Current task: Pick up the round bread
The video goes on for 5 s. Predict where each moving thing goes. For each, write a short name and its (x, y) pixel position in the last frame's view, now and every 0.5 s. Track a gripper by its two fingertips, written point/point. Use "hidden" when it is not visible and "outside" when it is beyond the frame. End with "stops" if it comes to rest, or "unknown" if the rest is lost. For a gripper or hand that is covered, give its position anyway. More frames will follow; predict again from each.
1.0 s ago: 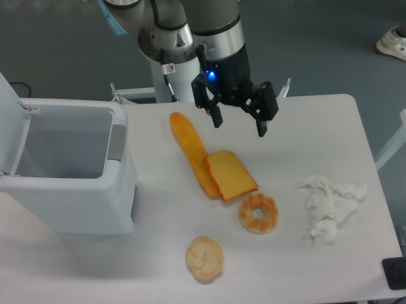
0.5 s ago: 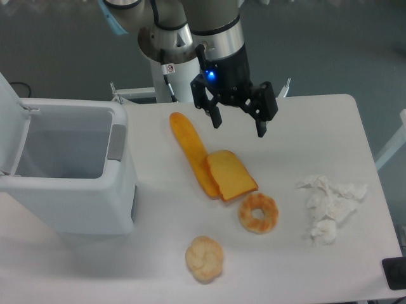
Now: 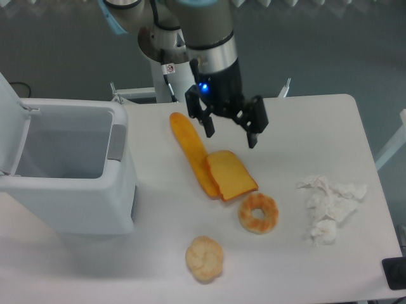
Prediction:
gripper: (251, 145)/(212, 136) (224, 168)/(189, 154) (233, 198)/(196, 185) (237, 224)/(201, 211) (235, 235)/(209, 212) (230, 246)/(211, 217) (224, 255)/(206, 226) (221, 256)/(203, 227) (218, 257)/(201, 228) (215, 258)/(198, 229) (215, 258)/(199, 230)

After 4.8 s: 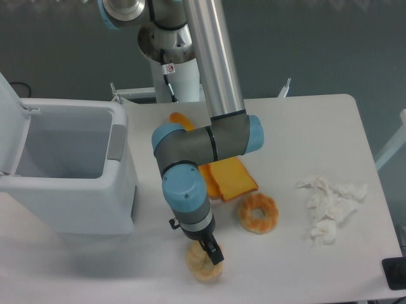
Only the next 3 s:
round pale bread roll: (204, 258) (204, 260) (208, 263) (212, 263) (221, 253) (237, 226) (245, 207)
gripper: (215, 258)/(198, 229) (214, 255)/(201, 235) (210, 250)/(205, 242) (210, 250)/(209, 248) (221, 240)/(219, 238) (234, 203)/(231, 201) (241, 183)/(238, 182)

